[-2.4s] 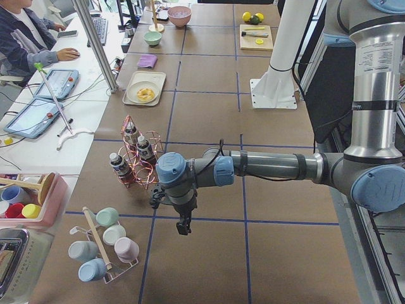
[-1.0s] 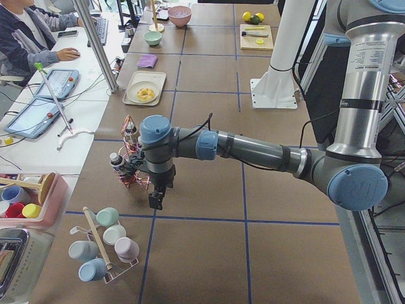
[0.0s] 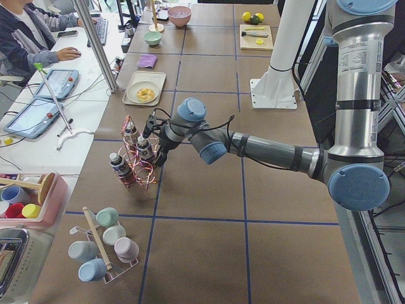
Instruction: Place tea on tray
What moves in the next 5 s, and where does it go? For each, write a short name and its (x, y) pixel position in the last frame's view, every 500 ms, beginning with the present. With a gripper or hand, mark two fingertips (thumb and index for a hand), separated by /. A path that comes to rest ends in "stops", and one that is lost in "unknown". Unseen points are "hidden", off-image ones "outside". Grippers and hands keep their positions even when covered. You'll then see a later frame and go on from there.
robot's left gripper: (155, 169)/(161, 151) (155, 153)/(158, 137) (148, 146)/(152, 131) (142, 146)/(146, 132) (142, 145)/(145, 133) (140, 145)/(144, 134) (138, 145)/(142, 134) (138, 146)/(141, 135) (137, 145)/(140, 136) (136, 141)/(138, 135) (130, 137)/(132, 131)

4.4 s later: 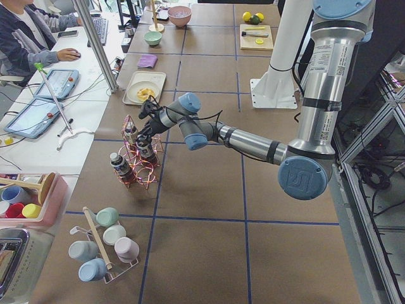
tea bottle with white cap: (146, 151) (143, 147) (143, 142) (146, 135) (154, 124) (165, 111) (173, 98) (181, 86) (183, 83) (185, 81) (187, 80)
robot's left gripper: (137, 142)/(139, 136) (132, 138)/(134, 133) (129, 131)/(131, 125) (129, 124)/(131, 117) (136, 116)/(138, 110) (153, 101)/(155, 95) (163, 82)/(164, 77) (175, 72)/(176, 68) (181, 67)/(181, 63) stops

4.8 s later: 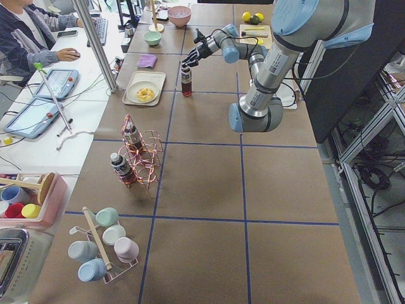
robot's left gripper: (182, 68)/(183, 64) (183, 68)/(183, 62) (188, 67)/(189, 57) (185, 98)/(188, 89) (176, 137)/(184, 125) (167, 202)/(176, 182) (177, 243)/(184, 218) (180, 245)/(187, 220) stops
robot's right gripper: (201, 3)/outside (201, 3)/outside (201, 3)/outside (200, 2)/outside (198, 2)/outside (195, 3)/outside (187, 7)/(185, 3) (187, 19)/(186, 14) (190, 40)/(190, 34) (189, 57)/(189, 50) (186, 67)/(186, 59)

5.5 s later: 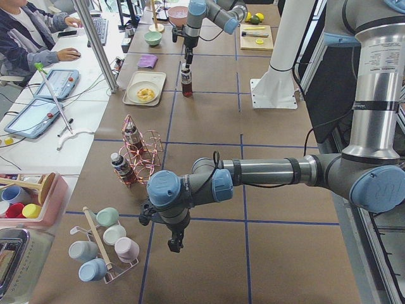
tea bottle with white cap: (187, 80) (187, 80) (187, 80) (187, 80) (187, 80) (180, 76) (166, 67) (155, 61) (152, 62) stops
human hand on the left: (77, 27)/(82, 25) (68, 34)/(76, 32) (66, 36)/(73, 33) (65, 36)/(72, 33) (65, 36)/(72, 33) (64, 36)/(71, 33) stops
robot's right gripper: (186, 68)/(185, 60) (183, 70)/(182, 62) (181, 71)/(180, 64) (182, 71)/(181, 65) (183, 72)/(183, 66) (183, 71)/(182, 67) (173, 61)/(173, 57) (149, 47)/(150, 44) (144, 50)/(145, 47) (145, 52)/(146, 49) (145, 54)/(146, 50)

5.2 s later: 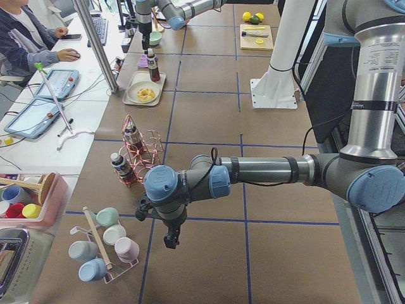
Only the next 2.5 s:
robot's left gripper: (176, 242)/(184, 218) (177, 243)/(184, 218) (177, 243)/(184, 218) (179, 245)/(186, 220) (185, 249)/(191, 224) (186, 249)/(192, 224)
robot's right gripper: (145, 54)/(146, 49) (145, 48)/(147, 40) (157, 27)/(156, 19) (180, 12)/(176, 5) (202, 4)/outside (208, 3)/outside

